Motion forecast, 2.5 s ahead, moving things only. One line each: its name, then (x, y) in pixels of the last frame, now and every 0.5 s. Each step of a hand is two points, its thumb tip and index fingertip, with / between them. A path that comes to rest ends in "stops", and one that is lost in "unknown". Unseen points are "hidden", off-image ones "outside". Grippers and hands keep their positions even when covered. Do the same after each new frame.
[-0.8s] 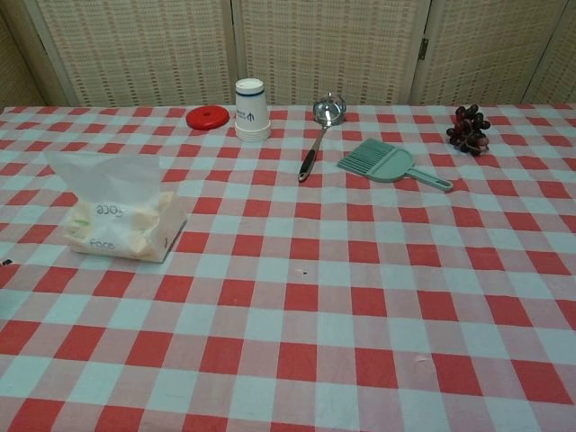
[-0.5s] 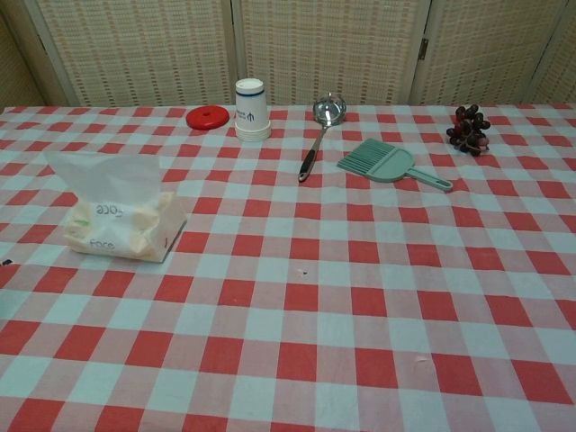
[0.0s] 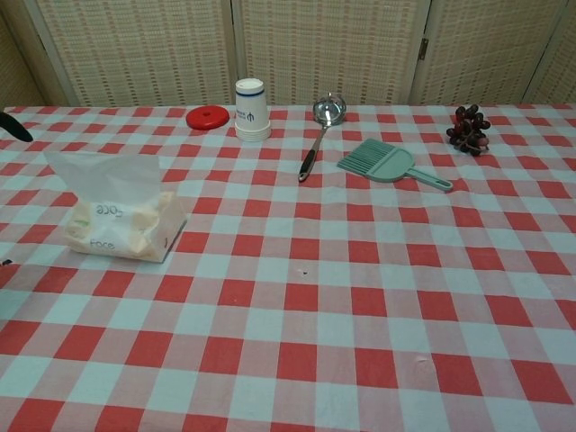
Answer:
white tissue sheet: (110, 178) (110, 178) (110, 172) (109, 148) (126, 133) (177, 109)
five-fingered robot hand: (0, 193)/(32, 139) (62, 181)/(94, 139) (78, 171)/(87, 141) (85, 125)/(84, 100) (117, 97)/(119, 75) (163, 86)/(168, 65)

